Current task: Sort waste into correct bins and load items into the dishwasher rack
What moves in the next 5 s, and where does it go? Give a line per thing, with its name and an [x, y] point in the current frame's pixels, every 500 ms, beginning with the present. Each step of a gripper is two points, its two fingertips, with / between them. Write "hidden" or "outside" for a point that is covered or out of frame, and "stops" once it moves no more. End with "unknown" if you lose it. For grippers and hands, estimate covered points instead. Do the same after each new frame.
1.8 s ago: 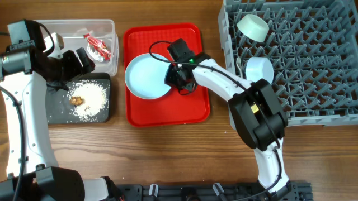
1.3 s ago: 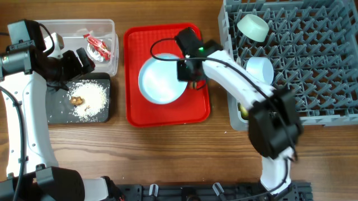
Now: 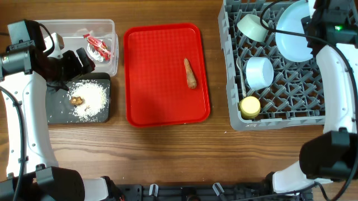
light blue plate: [296, 31] [300, 36] [311, 49] [312, 49] [314, 50] [325, 50] [330, 50] [328, 50] [329, 50] [329, 50] [329, 43]
robot's right gripper: [329, 19]/[329, 18] [332, 24]/[332, 24] [315, 27]/[326, 23] [296, 29]/[314, 26] [300, 36]/[306, 37] [291, 52]/[291, 52] [290, 53]/[290, 53] [342, 42]/outside [347, 62]/[355, 73] [337, 71]/[342, 79] [341, 72]/[341, 73]

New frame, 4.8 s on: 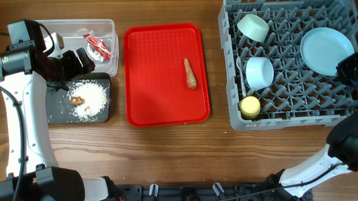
light blue plate: [327, 51] [332, 31] [320, 17] [309, 28] [300, 35] [290, 44] stops
robot's left gripper: [67, 80]/[94, 65] [67, 80]/[94, 65] [67, 80]/[94, 65] [67, 80]/[94, 65] [67, 80]/[94, 65] [68, 80]/[94, 65] [67, 80]/[94, 65] [66, 76]/[93, 62] [94, 50]/[117, 39] [177, 70]/[201, 68] [173, 77]/[194, 76]
robot's right gripper: [340, 73]/[341, 75] [347, 67]/[347, 67] outside [345, 22]/[346, 22] [329, 22]/[329, 22] [291, 22]/[316, 6] [276, 28]/[309, 19] [260, 26]/[294, 23] [251, 44]/[281, 42] [250, 47]/[280, 46] [250, 50]/[280, 49]

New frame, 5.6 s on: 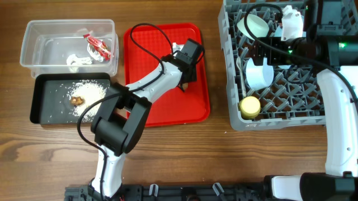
small carrot: [185, 75] [114, 71] [78, 85] [84, 106] [83, 114] stops
robot's left gripper: [182, 75]/[184, 74] [125, 63]/[127, 62] [71, 92]/[72, 90] [81, 113]/[81, 98] [64, 102]/[70, 74] [57, 98]/[63, 68] stops
robot's right gripper: [250, 52]/[279, 51] [250, 54]/[279, 54] [250, 54]/[279, 54] [250, 55]/[279, 55] [250, 52]/[279, 52] [279, 60]/[321, 53] [288, 75]/[334, 68] [268, 80]/[308, 71] [250, 105]/[281, 96] [251, 105]/[281, 99] [251, 105]/[282, 99]

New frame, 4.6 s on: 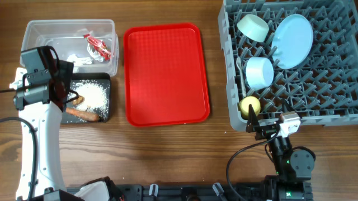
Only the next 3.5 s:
robot's left gripper: [57, 98]/[63, 69] [57, 98]/[63, 69] [54, 118]/[59, 88] [68, 102]/[90, 88] [80, 107]/[105, 100] [87, 109]/[114, 104] stops

